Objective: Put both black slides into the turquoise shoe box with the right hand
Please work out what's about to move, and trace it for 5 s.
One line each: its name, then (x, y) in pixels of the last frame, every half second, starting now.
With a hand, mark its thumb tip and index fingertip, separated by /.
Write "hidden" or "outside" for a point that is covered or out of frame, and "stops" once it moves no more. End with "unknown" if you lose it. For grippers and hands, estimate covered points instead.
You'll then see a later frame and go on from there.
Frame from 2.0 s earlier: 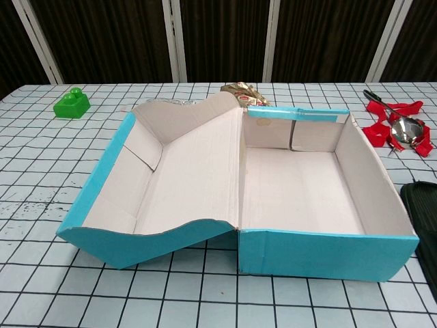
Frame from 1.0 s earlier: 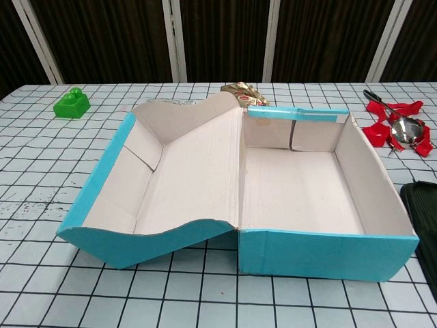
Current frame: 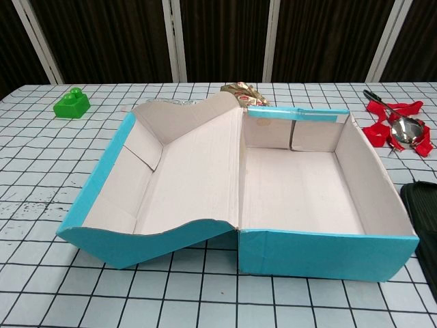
black slide: (436, 243) (436, 243) (436, 243) (436, 243) (436, 243) (436, 243) (436, 242) (436, 240) (436, 218) (429, 158) (389, 128)
robot's right hand: outside outside outside outside outside outside outside outside outside outside (404, 89)

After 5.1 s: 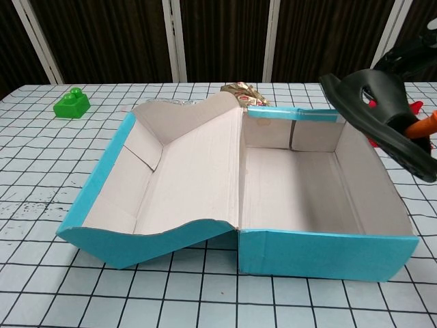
black slide: (381, 122) (341, 105) (326, 108) (311, 122) (291, 123) (293, 144) (289, 162) (282, 169) (280, 173) (282, 178) (282, 182)
right robot hand: (406, 133)/(373, 75) (360, 112)/(343, 60) (343, 96)/(339, 67) (335, 108)/(326, 83) (303, 114)/(305, 89) (301, 141)/(303, 110) (297, 163)/(299, 129) (290, 175)/(292, 138) (287, 189)/(289, 147) (290, 208)/(291, 158) (291, 222)/(291, 168)

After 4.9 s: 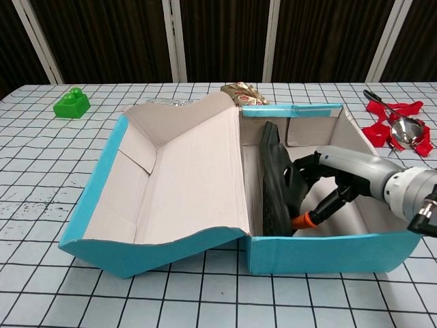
turquoise shoe box: (240, 189) (241, 187) (242, 179) (248, 177) (246, 179) (239, 185) (240, 185) (242, 188) stops
black slide: (282, 183) (283, 178) (284, 170) (289, 168) (287, 168) (282, 164) (284, 165) (287, 162) (290, 160) stops
right robot hand: (290, 223)/(290, 169) (296, 214)/(293, 163) (300, 200)/(296, 154) (306, 201)/(300, 155) (309, 201)/(299, 151) (313, 198)/(296, 143) (313, 194)/(296, 139) (320, 189)/(300, 134) (329, 180)/(306, 127) (328, 170)/(313, 114) (357, 149)/(346, 99)

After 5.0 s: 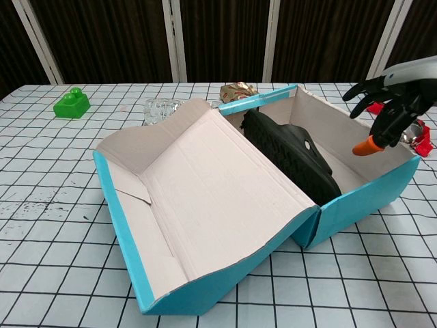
turquoise shoe box: (243, 190) (243, 190) (243, 190) (243, 190) (243, 188) (242, 182) (239, 167) stops
black slide: (292, 159) (292, 159) (292, 159) (292, 159) (289, 157) (284, 154) (277, 142) stops
right robot hand: (354, 151)/(343, 98) (383, 133)/(371, 101) outside outside (383, 288)/(369, 272) (318, 261)/(308, 254) (290, 229)/(274, 212) (334, 217)/(304, 193) (436, 154)/(421, 133) outside outside

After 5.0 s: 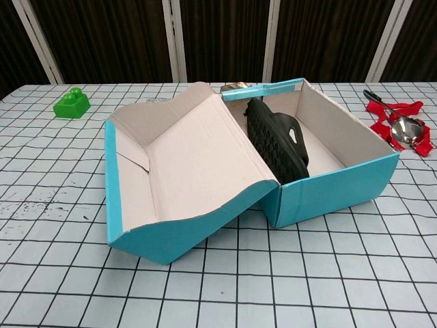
black slide: hidden hidden hidden hidden hidden hidden hidden hidden (425, 131) (355, 89) (322, 72)
right robot hand: outside outside outside outside outside outside outside outside (436, 116)/(420, 68) (367, 64)/(356, 19) (335, 49)/(335, 10)

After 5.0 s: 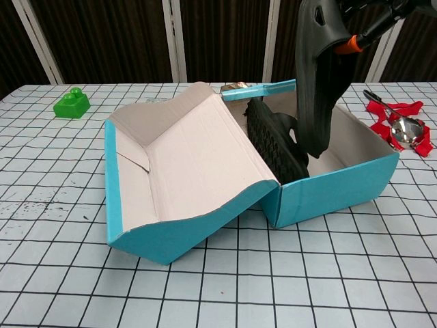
turquoise shoe box: (239, 165) (239, 165) (243, 181) (237, 199) (249, 199) (267, 200) (269, 204) (265, 205) (271, 205) (276, 206) (278, 212)
black slide: (278, 143) (278, 143) (283, 164) (284, 180) (297, 179) (314, 182) (318, 187) (317, 189) (321, 192) (329, 194) (331, 200)
black slide: (322, 72) (321, 98) (317, 131) (321, 157) (335, 165) (352, 174) (356, 179) (354, 182) (363, 185) (371, 187) (373, 188)
right robot hand: (335, 49)/(335, 10) (335, 82)/(322, 32) (327, 118)/(314, 67) (329, 150)/(313, 104) (346, 160)/(325, 116) (364, 168)/(333, 122) (368, 174)/(333, 127) (367, 176)/(339, 131) (382, 179)/(351, 133) (395, 180)/(357, 130) (400, 179)/(358, 127)

